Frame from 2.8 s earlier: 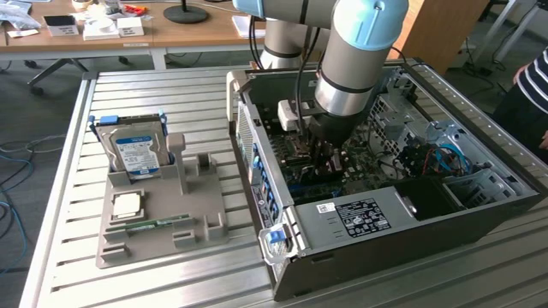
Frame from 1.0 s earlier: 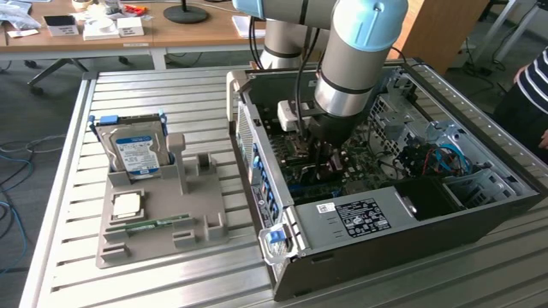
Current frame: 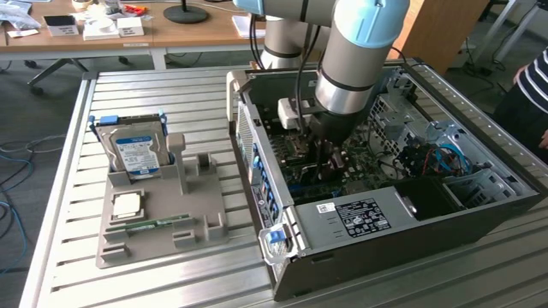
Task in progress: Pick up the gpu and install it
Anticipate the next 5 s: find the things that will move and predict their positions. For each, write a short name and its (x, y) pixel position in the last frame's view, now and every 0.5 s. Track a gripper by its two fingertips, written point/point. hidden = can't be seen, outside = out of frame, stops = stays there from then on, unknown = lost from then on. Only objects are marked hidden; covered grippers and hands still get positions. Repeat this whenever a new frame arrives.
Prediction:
gripper: (312, 157)/(320, 177) (313, 153)/(321, 173) (315, 148)/(323, 168) (316, 142)/(324, 163) (318, 136)/(326, 157) (319, 131)/(328, 152) (319, 130)/(328, 151) (319, 130)/(328, 151) (319, 130)/(328, 151) (320, 132)/(327, 149) (323, 141)/(323, 141)

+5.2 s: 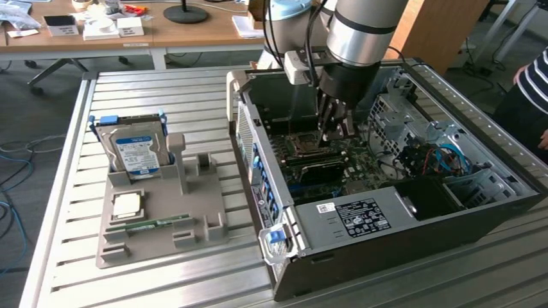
gripper: (323, 141)/(323, 141) (323, 141)/(323, 141) (322, 140)/(322, 140) (321, 143)/(321, 143) (320, 146)/(320, 147) (320, 147)/(320, 148) (319, 151)/(319, 151) (318, 153)/(318, 153) stops

